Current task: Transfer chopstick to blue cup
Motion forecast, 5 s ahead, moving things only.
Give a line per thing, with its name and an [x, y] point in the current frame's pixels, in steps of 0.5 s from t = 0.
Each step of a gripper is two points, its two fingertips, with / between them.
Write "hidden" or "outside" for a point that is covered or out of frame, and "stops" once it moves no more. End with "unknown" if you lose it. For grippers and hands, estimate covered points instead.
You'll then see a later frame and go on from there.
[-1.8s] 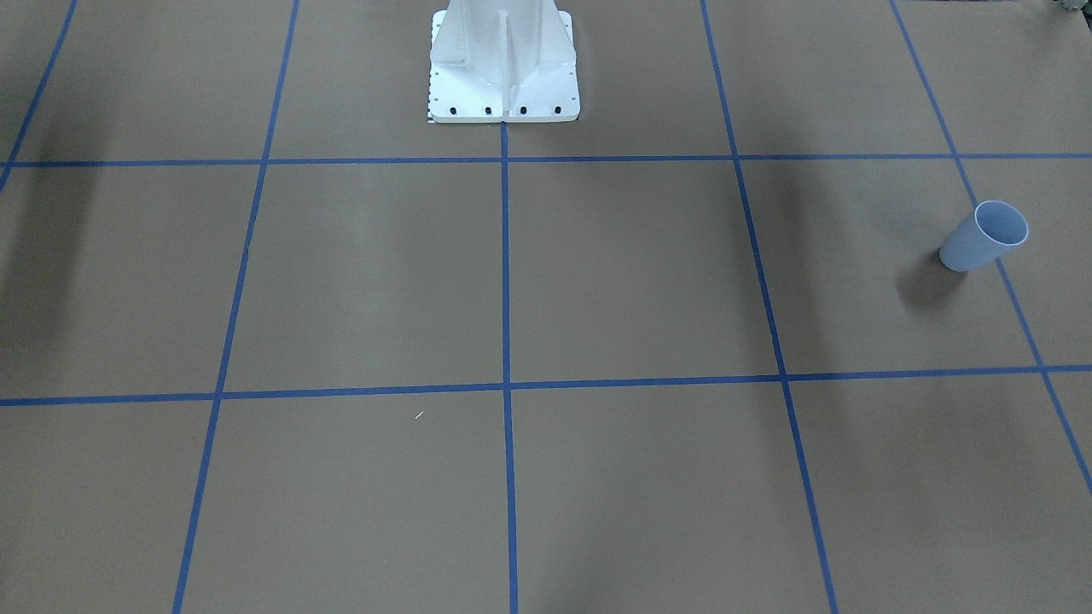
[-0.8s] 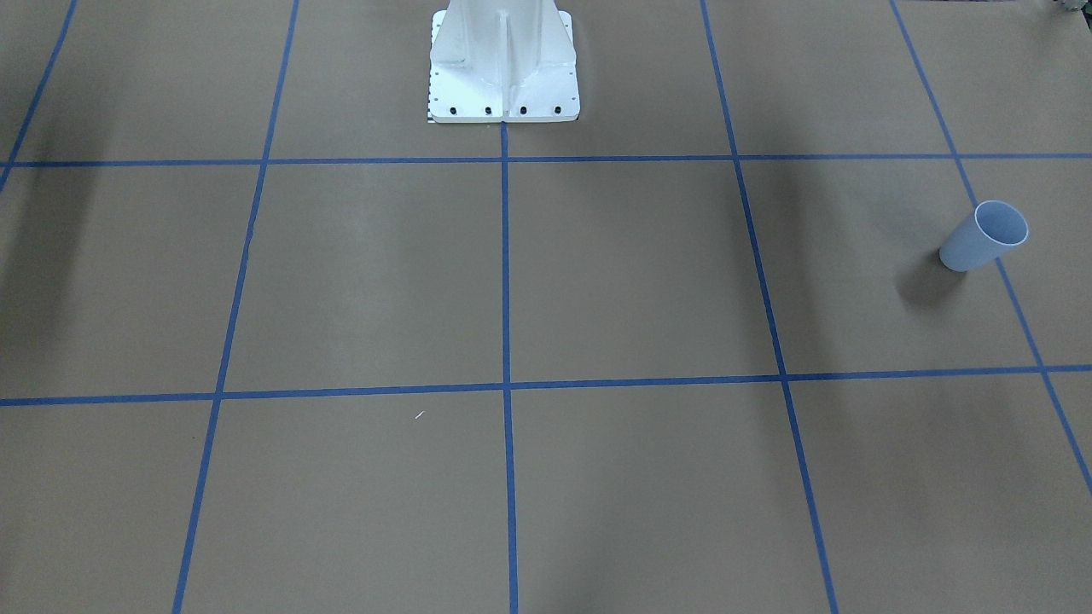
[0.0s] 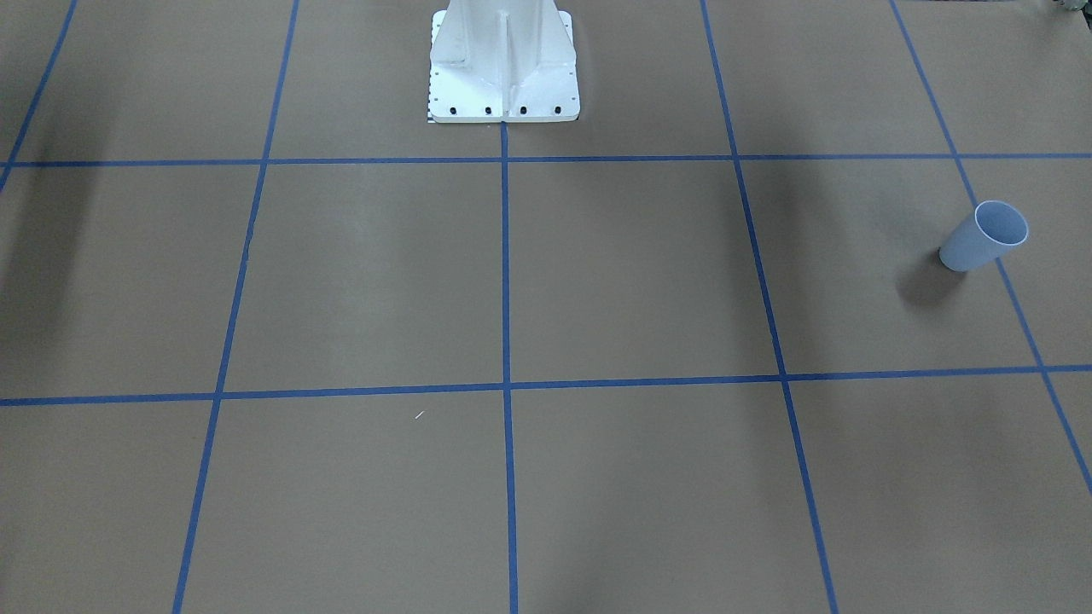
blue cup: [983, 237] [983, 237] [983, 237] [983, 237] [983, 237] [981, 241] [980, 245] [896, 262] [793, 281] [671, 301] [548, 322]
robot's left gripper: outside outside [1087, 223]/[1035, 223] [1069, 225]/[1017, 224] [1047, 228]/[996, 227] [1026, 236]/[991, 235] [1004, 249]/[1001, 249] [1007, 253]/[1005, 253] [798, 278]/[795, 279] [604, 298]/[601, 299] [532, 317]/[530, 318]

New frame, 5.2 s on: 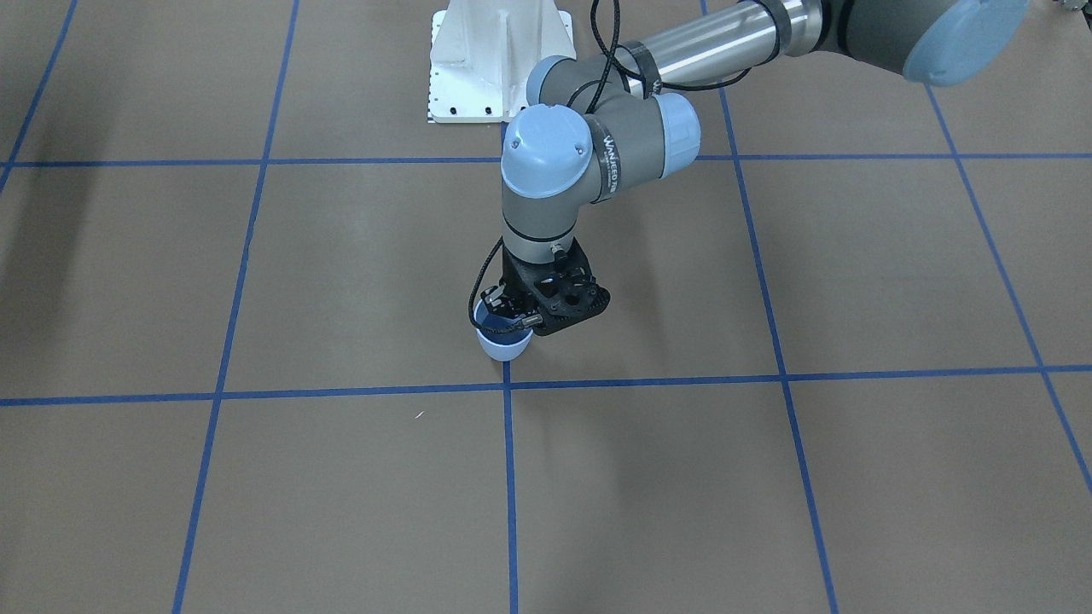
robot's left gripper: [529, 316]/[526, 317] [552, 299]/[511, 312] [615, 266]/[551, 284] [723, 221]/[650, 239] [766, 218]/[692, 236] [773, 217]/[699, 235] stops

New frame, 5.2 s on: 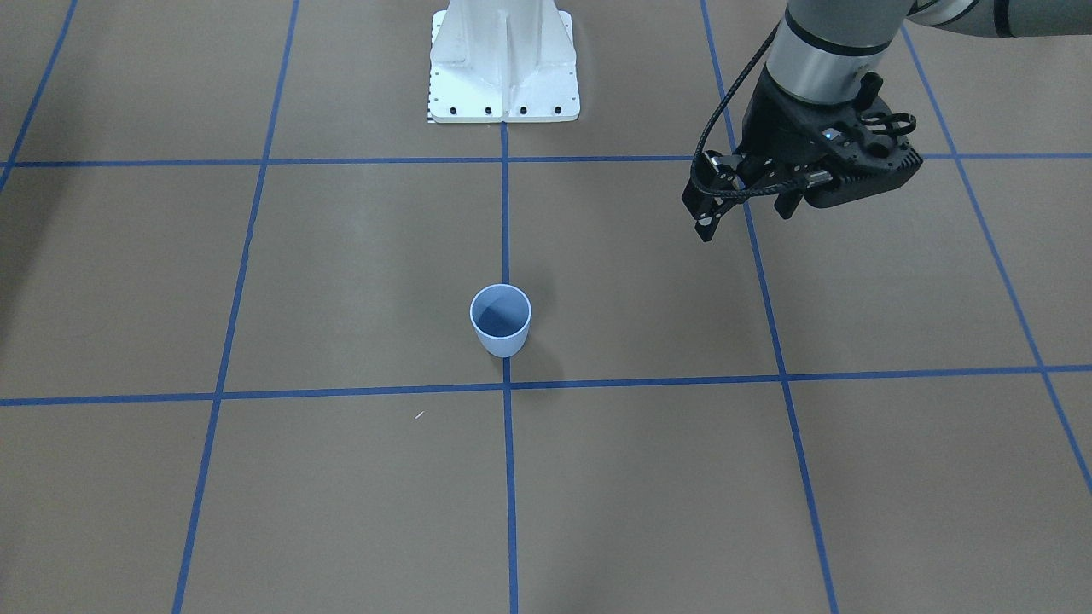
pink chopstick: hidden hidden hidden hidden hidden hidden hidden [389, 268] [426, 283] [463, 299] [483, 307]
robot's left gripper: [776, 215]/[703, 234] [776, 215]/[703, 233] [778, 216]/[704, 235] [782, 218]/[710, 237] [844, 236]/[767, 254] [950, 265]/[864, 278] [1051, 299]/[966, 302] outside/[1018, 312] outside/[1025, 319] stops
robot's right gripper: outside outside outside outside outside outside [175, 266]/[166, 264] [365, 276]/[357, 274] [420, 314]/[412, 313] [444, 313]/[436, 312] [451, 311]/[444, 309]

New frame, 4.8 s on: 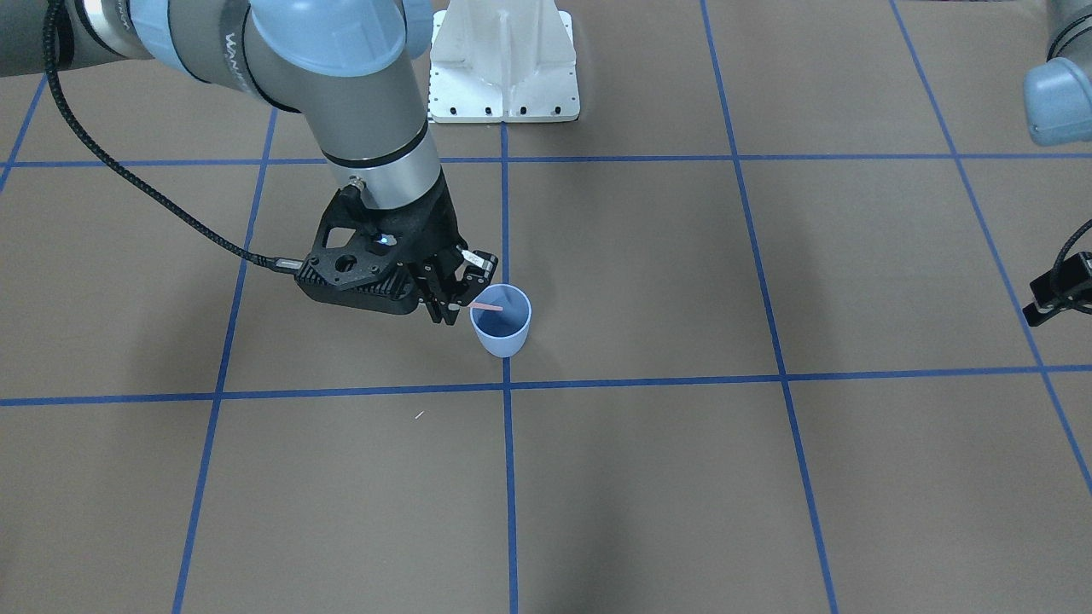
pink chopstick: [483, 307] [483, 308] [483, 309] [484, 316] [485, 325] [486, 334] stops
robot's left gripper: outside/[1029, 320] outside/[1029, 321] outside/[1029, 322] outside/[1036, 323] outside/[1064, 321] outside/[1084, 307] outside outside outside outside outside
robot's right gripper: [449, 312]/[441, 310] [452, 309]/[445, 308] [459, 311]/[450, 310] [484, 305]/[419, 298] [354, 269]/[268, 262] [63, 261]/outside outside outside outside stops

